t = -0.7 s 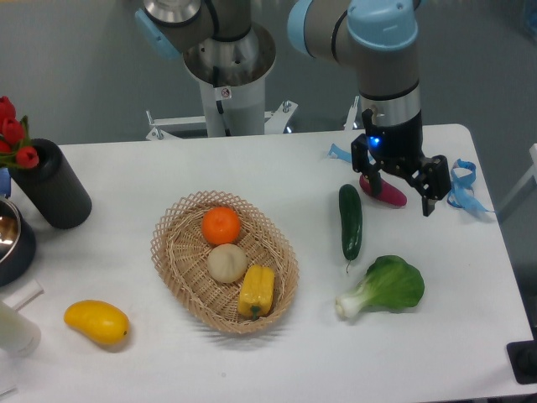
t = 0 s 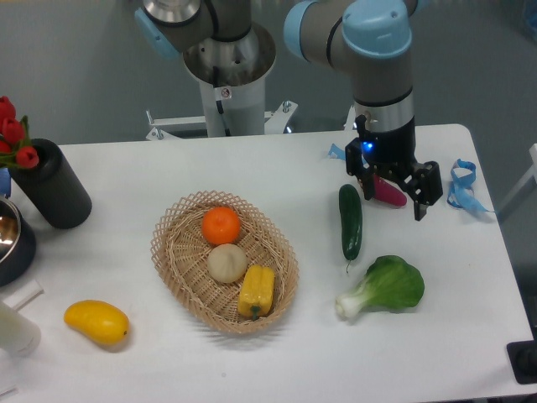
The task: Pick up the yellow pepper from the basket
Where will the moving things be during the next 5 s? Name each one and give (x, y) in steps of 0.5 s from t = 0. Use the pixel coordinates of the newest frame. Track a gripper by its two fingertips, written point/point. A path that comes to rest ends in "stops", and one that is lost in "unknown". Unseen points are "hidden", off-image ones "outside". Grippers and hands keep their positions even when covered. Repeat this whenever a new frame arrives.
gripper: (419, 216)/(372, 197) (414, 220)/(368, 201) (403, 230)/(355, 213) (372, 240)/(321, 229) (321, 265)/(271, 257) (289, 274)/(243, 263) (282, 285)/(236, 274) (281, 290)/(237, 278) (276, 296)/(232, 283) (263, 295)/(244, 290) (264, 298)/(251, 294)

